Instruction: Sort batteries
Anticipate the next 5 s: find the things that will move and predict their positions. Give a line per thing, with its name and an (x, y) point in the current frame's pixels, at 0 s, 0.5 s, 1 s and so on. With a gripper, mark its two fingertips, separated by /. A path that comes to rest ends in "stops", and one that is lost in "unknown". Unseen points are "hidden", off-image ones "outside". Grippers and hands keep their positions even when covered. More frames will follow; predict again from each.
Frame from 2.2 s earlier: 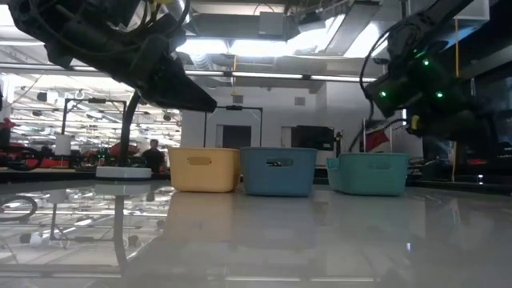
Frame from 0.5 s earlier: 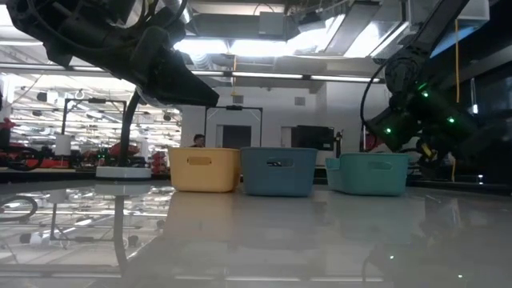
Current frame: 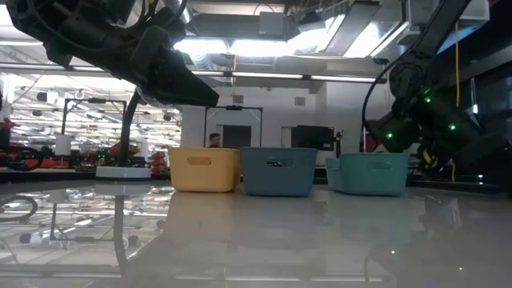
small cylindrical battery: hidden hidden (455, 174) (389, 150) hidden hidden hidden hidden hidden hidden hidden
robot's left gripper: (216, 102)/(217, 98) (216, 102)/(217, 97) (216, 102)/(217, 98) (216, 102)/(217, 98) (216, 102)/(217, 98) (216, 102)/(217, 98) (228, 44)/(226, 33) (226, 29)/(222, 17) (226, 30)/(222, 19) (226, 31)/(223, 20) (246, 39)/(245, 26)
robot's right gripper: outside outside (468, 175)/(468, 175) (376, 144)/(376, 145) (363, 144)/(366, 148) (411, 141)/(411, 141) (510, 172)/(510, 167) outside outside outside (422, 122)/(427, 119)

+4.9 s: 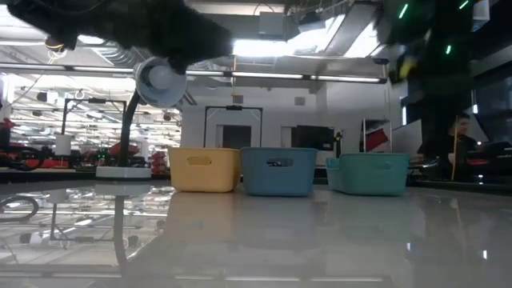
robot's left gripper: (231, 48)/(229, 36) (372, 77)/(383, 71) (466, 124)/(484, 121) (365, 119)/(372, 120) (253, 89)/(258, 90) (231, 96)/(237, 95) (229, 101)/(233, 101) (228, 101)/(233, 102) (230, 103)/(233, 103) (230, 101)/(232, 101) (239, 86)/(239, 85)
robot's right gripper: (449, 141)/(448, 136) (398, 83)/(409, 87) (412, 91)/(424, 91) (415, 100)/(425, 101) (449, 123)/(455, 124) outside outside outside outside outside outside

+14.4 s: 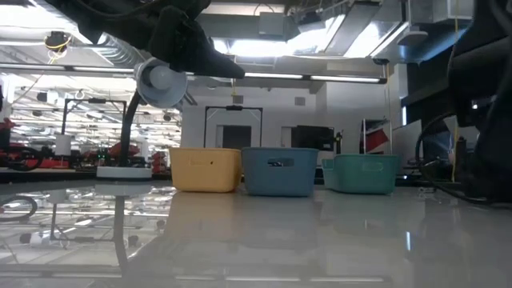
silver and black battery: (425, 190) (424, 190) (423, 190) (422, 190) (422, 190) (422, 190) (422, 190) (422, 190) (422, 190) (417, 189) (411, 187)
dark cylindrical battery: (432, 190) (433, 190) (434, 190) (434, 190) (434, 190) (434, 190) (434, 190) (436, 190) (442, 191) (463, 192) (488, 193)
robot's left gripper: (243, 74)/(242, 73) (244, 70)/(242, 68) (243, 67)/(240, 66) (240, 67)/(236, 65) (230, 104)/(230, 100) (222, 77)/(223, 72) (217, 68)/(218, 66) (210, 86)/(212, 86) stops
robot's right gripper: outside (504, 199)/(504, 199) (415, 116)/(415, 116) (390, 106)/(390, 106) (408, 111)/(408, 111) (434, 162)/(434, 161) (418, 175)/(416, 168) (425, 186)/(417, 177) (429, 200)/(422, 194) (419, 196)/(418, 195) (390, 151)/(390, 151)

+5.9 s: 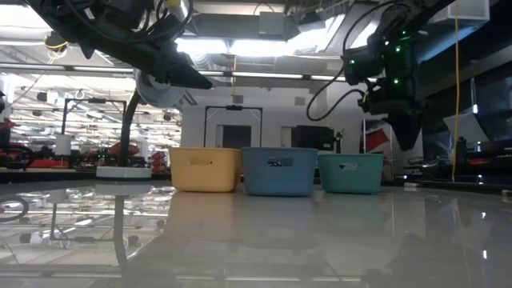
robot's right gripper: (407, 151)/(412, 150) (454, 163)/(457, 162) (484, 173)/(474, 166) (497, 171)/(475, 165) (468, 151)/(467, 137) outside outside/(488, 172) outside/(508, 188) outside/(503, 198) outside/(501, 200) outside/(500, 201)

